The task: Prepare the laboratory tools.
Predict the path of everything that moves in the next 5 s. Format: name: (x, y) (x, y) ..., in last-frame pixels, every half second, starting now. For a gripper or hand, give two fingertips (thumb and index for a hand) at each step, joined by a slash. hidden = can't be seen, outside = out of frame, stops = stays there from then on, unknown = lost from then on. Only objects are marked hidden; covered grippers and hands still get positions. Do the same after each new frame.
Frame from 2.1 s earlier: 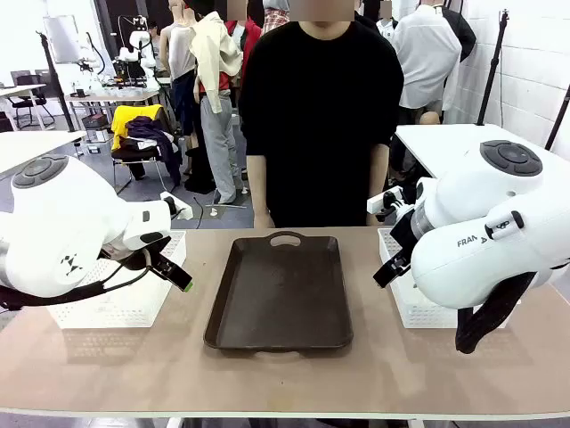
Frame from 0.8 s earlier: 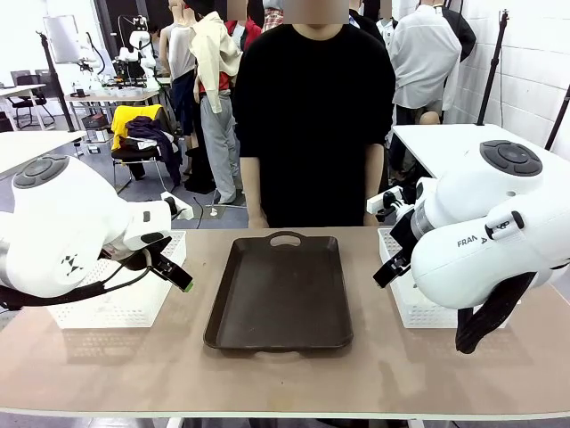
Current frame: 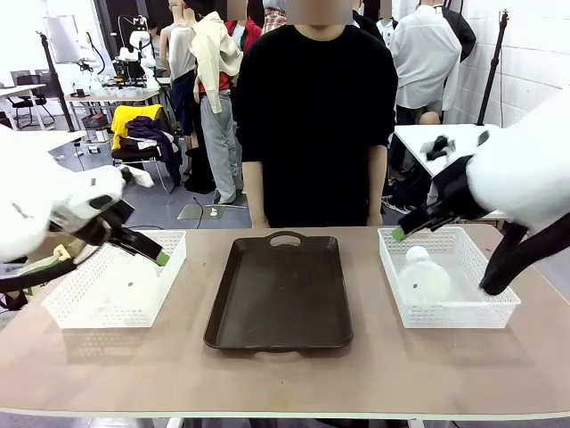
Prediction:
hand on the left: (270, 235)/(264, 247) (270, 235)/(264, 247) (270, 235)/(264, 247) (273, 235)/(266, 246) (276, 234)/(269, 245) (284, 234)/(277, 246) (290, 232)/(283, 244) (290, 232)/(284, 244) (285, 232)/(279, 244) (281, 232)/(275, 243) (277, 231)/(271, 243)
hand on the right: (367, 231)/(371, 242) (367, 231)/(371, 242) (367, 231)/(371, 242) (370, 230)/(375, 241) (373, 229)/(379, 240) (398, 217)/(406, 225) (427, 192)/(437, 199) (422, 205)/(436, 236) (412, 202)/(426, 232) (407, 200)/(422, 229) (404, 197)/(421, 226)
robot's left gripper: (164, 262)/(138, 251) (117, 225)/(102, 229) (87, 218)/(83, 235) (81, 227)/(73, 246) stops
robot's right gripper: (428, 227)/(395, 234) (483, 207)/(456, 199) (495, 227)/(472, 212) (500, 238)/(483, 219) (499, 241)/(480, 223) (502, 243)/(483, 224) (502, 243)/(483, 224) (503, 243)/(483, 224) (502, 242)/(483, 223) (503, 242)/(483, 224) (516, 232)/(483, 221)

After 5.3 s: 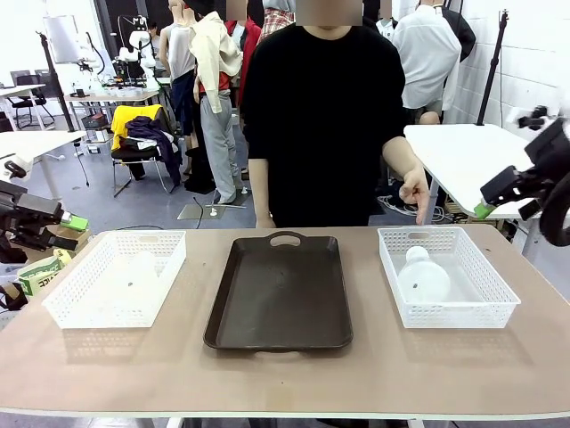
hand on the right: (403, 196)/(419, 225) (400, 192)/(415, 221) (398, 192)/(413, 220) (397, 193)/(410, 216) (395, 193)/(407, 211) (388, 203)/(397, 217) (376, 219)/(383, 231) (369, 229)/(374, 240) stops
robot's right gripper: (518, 217)/(477, 214) (487, 228)/(443, 231) (456, 229)/(414, 227) (450, 236)/(410, 231) (451, 242)/(411, 238) (436, 258)/(399, 253) (437, 261)/(400, 255) (433, 264)/(399, 260) (432, 265)/(412, 263) stops

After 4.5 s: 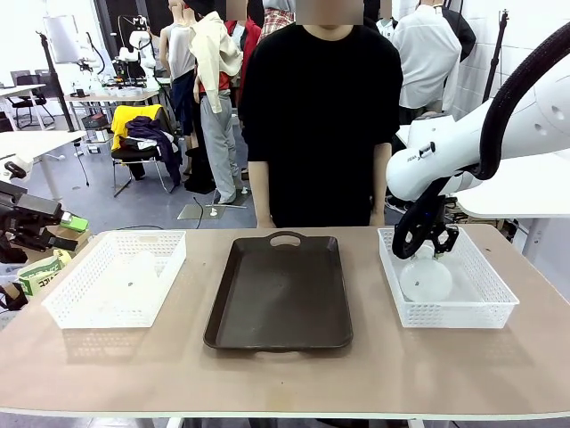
translucent white conical flask: (425, 276) (425, 276) (425, 276) (429, 277) (432, 278) (440, 269) (450, 253) (448, 243) (439, 237) (402, 235) (348, 235)
hand on the left: (275, 235)/(269, 246) (276, 234)/(270, 245) (277, 234)/(271, 245) (286, 227)/(285, 234) (295, 220)/(300, 223) (294, 217)/(296, 224) (286, 215)/(281, 234) (279, 212)/(272, 235) (274, 207)/(267, 229) (271, 205)/(262, 224) (267, 205)/(257, 219)
hand on the right: (370, 229)/(375, 240) (370, 229)/(376, 240) (370, 229)/(376, 240) (374, 229)/(379, 240) (377, 229)/(382, 240) (380, 229)/(384, 240) (382, 228)/(387, 239) (380, 228)/(385, 239) (376, 228)/(381, 239) stops
robot's right gripper: (433, 265)/(413, 263) (433, 264)/(413, 263) (433, 264)/(413, 263) (433, 264)/(413, 263) (435, 265)/(415, 264) (452, 259)/(430, 258) (452, 235)/(429, 235) (436, 212)/(413, 215) (428, 214)/(406, 218) (394, 210)/(372, 216) (331, 215)/(312, 222)

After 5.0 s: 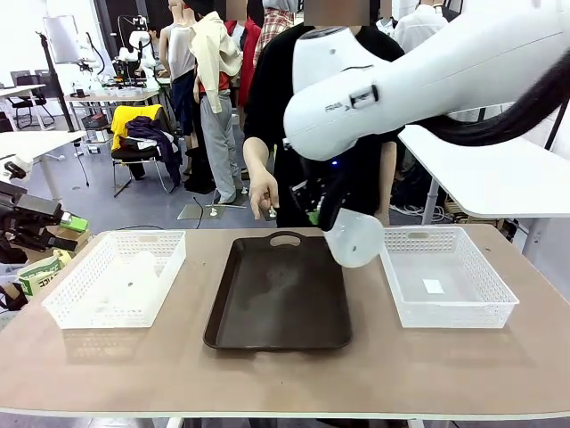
translucent white conical flask: (348, 235) (300, 251) (298, 254) (297, 255) (297, 255) (297, 255) (297, 255) (297, 255) (297, 255) (294, 247) (291, 240)
hand on the left: (267, 205)/(257, 219) (230, 184)/(214, 191) (231, 185)/(216, 184) (232, 187)/(216, 190) (232, 189)/(216, 194) (231, 195)/(216, 202) (224, 209)/(211, 212) (245, 212)/(218, 217) (243, 214)/(227, 218) (243, 209)/(231, 215) (244, 204)/(235, 211)
hand on the right: (374, 227)/(379, 238) (384, 227)/(389, 238) (387, 227)/(393, 238) (386, 227)/(391, 238) (384, 227)/(389, 238) (380, 227)/(385, 237) (378, 227)/(383, 238) (384, 227)/(389, 238) (385, 227)/(390, 238) (379, 228)/(384, 238) (373, 228)/(378, 239)
robot's right gripper: (331, 215)/(312, 222) (286, 235)/(269, 243) (284, 239)/(268, 247) (283, 239)/(266, 248) (283, 239)/(267, 248) (283, 239)/(267, 248) (283, 239)/(267, 248) (283, 239)/(267, 248) (283, 239)/(267, 248) (283, 239)/(267, 248) (279, 237)/(262, 245)

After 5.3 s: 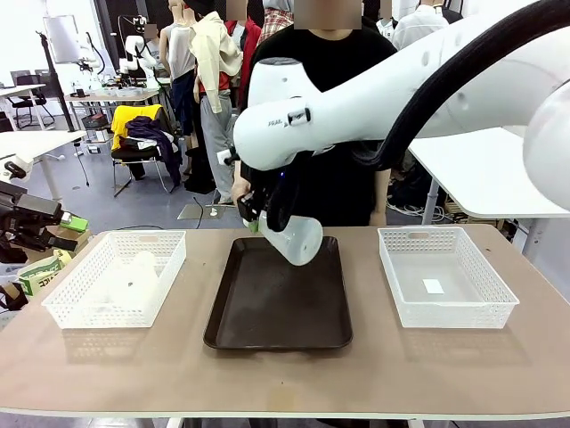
translucent white conical flask: (289, 235) (269, 226) (257, 219) (252, 217) (255, 222) (265, 222) (271, 222) (271, 231) (275, 238) stops
hand on the left: (244, 202)/(237, 209) (255, 217)/(248, 227) (261, 226)/(254, 237) (261, 230)/(255, 240) (260, 231)/(254, 241) (258, 231)/(252, 242) stops
hand on the right: (370, 228)/(375, 239) (368, 228)/(373, 238) (366, 227)/(371, 238) (365, 227)/(370, 238) (364, 227)/(369, 238) (360, 228)/(366, 239) (356, 229)/(361, 239) stops
robot's right gripper: (268, 223)/(254, 231) (245, 204)/(237, 214) (229, 196)/(225, 206) (229, 194)/(226, 205) (230, 199)/(229, 210) (255, 188)/(257, 200) (257, 197)/(259, 207) (261, 202)/(263, 212) (264, 211)/(266, 221) (265, 213)/(267, 224) (269, 210)/(272, 227)

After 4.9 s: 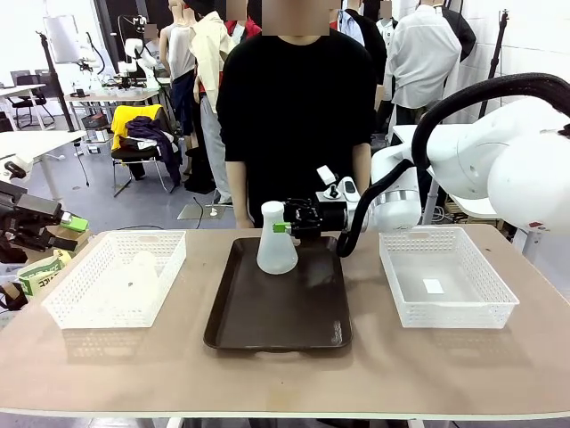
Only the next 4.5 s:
hand on the left: (255, 232)/(248, 243) (253, 232)/(246, 244) (251, 233)/(245, 244) (251, 233)/(245, 244) (252, 233)/(246, 244) (256, 232)/(249, 243) (260, 231)/(253, 242) (244, 221)/(239, 231) (199, 197)/(200, 207) (173, 201)/(155, 215)
hand on the right: (354, 229)/(359, 240) (352, 229)/(357, 240) (350, 229)/(355, 240) (351, 229)/(356, 240) (352, 229)/(357, 240) (358, 230)/(364, 240) (364, 230)/(370, 241) (370, 230)/(375, 240) (376, 228)/(381, 239) (378, 229)/(383, 240)
robot's right gripper: (269, 210)/(272, 227) (270, 209)/(271, 224) (270, 209)/(271, 224) (270, 209)/(271, 224) (275, 203)/(276, 216) (307, 199)/(303, 211) (353, 194)/(341, 209) (406, 190)/(385, 203) (448, 206)/(422, 215) (446, 203)/(421, 212)

